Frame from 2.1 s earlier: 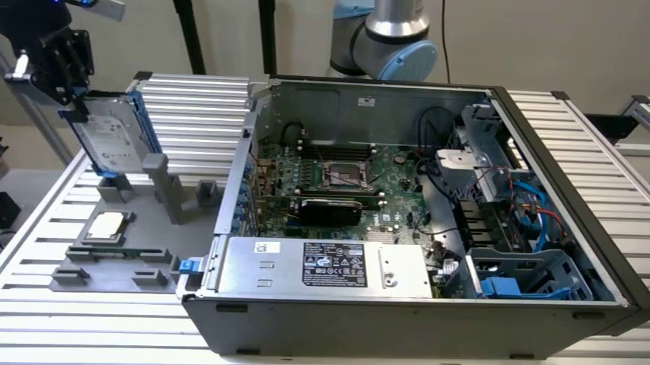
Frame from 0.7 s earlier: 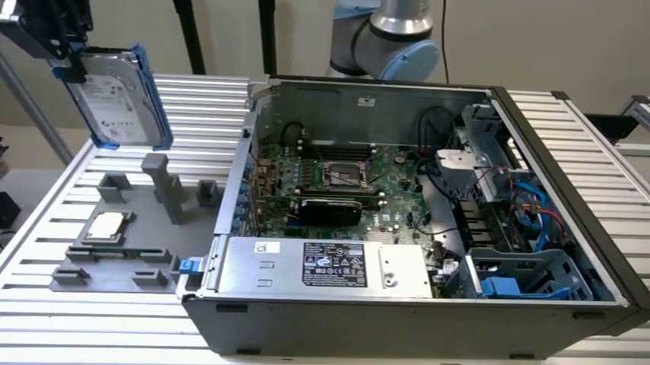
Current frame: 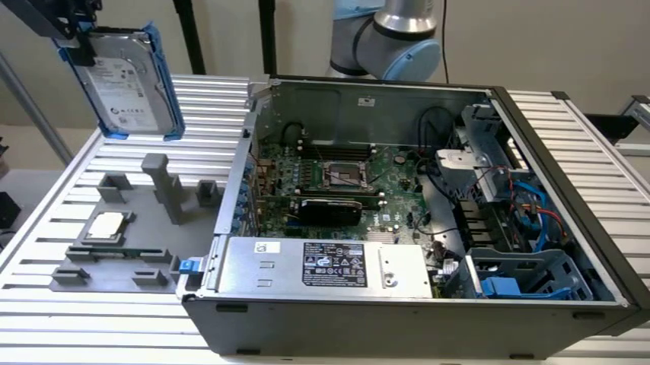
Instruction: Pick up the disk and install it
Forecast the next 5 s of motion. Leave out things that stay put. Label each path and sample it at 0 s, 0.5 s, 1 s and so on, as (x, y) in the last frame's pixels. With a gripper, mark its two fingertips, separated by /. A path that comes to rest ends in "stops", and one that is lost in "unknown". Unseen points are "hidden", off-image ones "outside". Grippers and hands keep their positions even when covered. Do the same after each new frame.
hard disk in blue caddy: (125, 83) (132, 75) (140, 68) (149, 64) (164, 65) (179, 67) (197, 70) (217, 74) (239, 78) (262, 82) (286, 87)
black two-finger gripper: (82, 65)/(88, 58) (89, 55)/(95, 48) (96, 46)/(102, 40) (104, 40)/(110, 33) (119, 40)/(124, 34) (135, 41)/(140, 35) (155, 46)/(160, 39) (177, 51)/(181, 43) (200, 56)/(203, 48) (223, 61)/(225, 53) (248, 66)/(249, 58)

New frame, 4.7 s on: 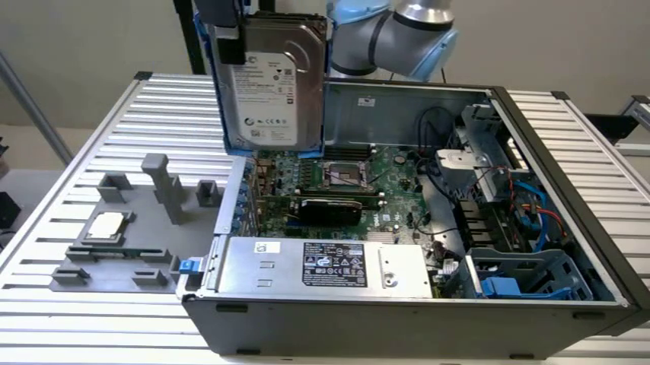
hard disk in blue caddy: (271, 84) (296, 89) (321, 94) (347, 99) (374, 105) (401, 111) (427, 117) (454, 124) (478, 130) (501, 139) (525, 152)
black two-finger gripper: (233, 63)/(235, 55) (258, 69)/(259, 60) (286, 74)/(287, 65) (316, 80)/(316, 71) (344, 86)/(343, 77) (371, 92)/(370, 82) (399, 97)/(397, 88) (427, 103)/(424, 93) (453, 112)/(449, 100) (476, 122)/(471, 111) (502, 137)/(496, 124)

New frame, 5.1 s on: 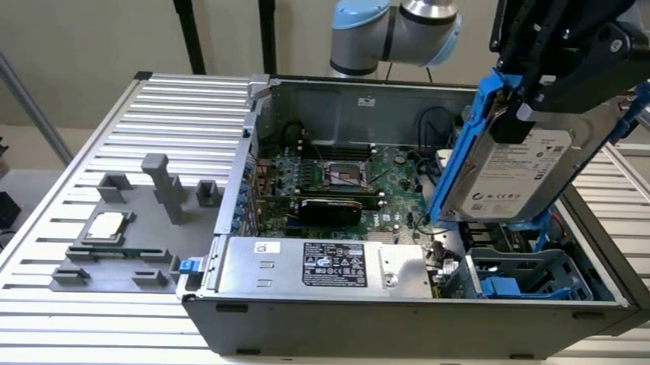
hard disk in blue caddy: (530, 155) (548, 168) (563, 179) (575, 190) (574, 191) (574, 193) (573, 195) (573, 197) (570, 201) (566, 207) (562, 214)
black two-finger gripper: (508, 141)/(502, 128) (531, 154)/(524, 141) (553, 166)/(545, 153) (574, 178)/(566, 164) (574, 181)/(566, 166) (574, 183)/(566, 168) (574, 185)/(566, 170) (574, 187)/(566, 173) (572, 191)/(564, 177) (569, 198)/(561, 184) (566, 204)/(558, 190)

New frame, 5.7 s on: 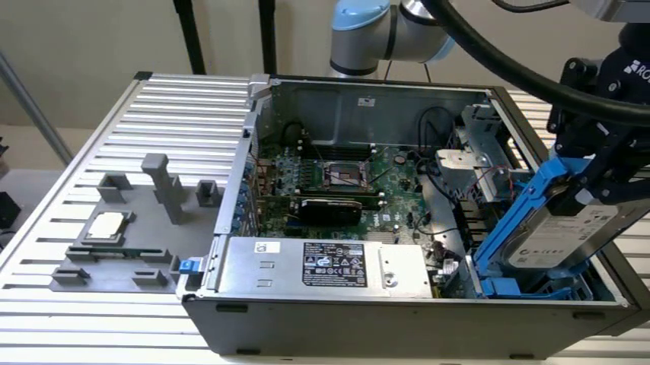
hard disk in blue caddy: (557, 222) (555, 224) (552, 228) (548, 234) (543, 239) (539, 244) (535, 249) (533, 252) (531, 255) (529, 259) (525, 264)
black two-finger gripper: (562, 213)/(554, 199) (559, 217)/(551, 203) (554, 221)/(547, 207) (549, 225)/(542, 211) (543, 229)/(536, 215) (538, 231)/(531, 217) (533, 234)/(527, 219) (530, 237)/(524, 223) (527, 240)/(521, 226) (524, 244)/(518, 229) (520, 250)/(514, 235)

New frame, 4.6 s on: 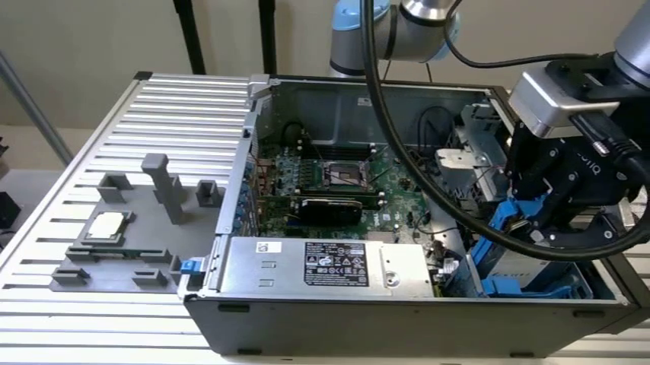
hard disk in blue caddy: (528, 260) (525, 265) (521, 269) (519, 273) (518, 274) (518, 275) (518, 275) (518, 275) (517, 277) (513, 282) (508, 289)
black two-finger gripper: (523, 244)/(517, 230) (519, 251)/(513, 237) (517, 257)/(511, 243) (515, 262)/(509, 248) (513, 264)/(507, 250) (514, 266)/(506, 249) (515, 270)/(504, 246) (516, 273)/(503, 243) (521, 270)/(504, 232) (530, 264)/(511, 223) (540, 256)/(518, 214)

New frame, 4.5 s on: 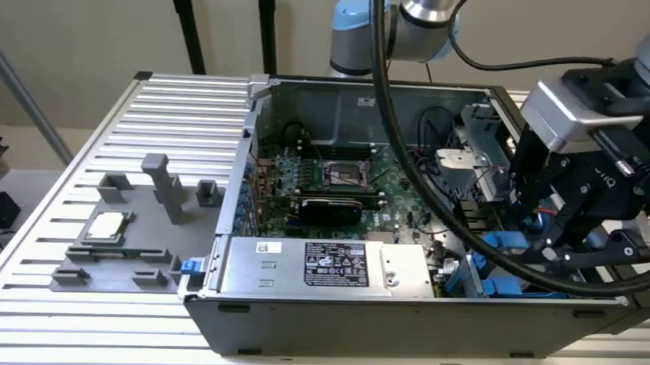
hard disk in blue caddy: (513, 282) (508, 289) stops
black two-finger gripper: (530, 264)/(511, 223) (540, 256)/(518, 214) (546, 251)/(522, 208) (546, 251)/(522, 208) (547, 250)/(524, 209) (552, 242)/(536, 217) (558, 234)/(548, 224) (574, 236)/(568, 228) (574, 238)/(568, 229) (566, 236)/(560, 228) (559, 237)/(553, 229)

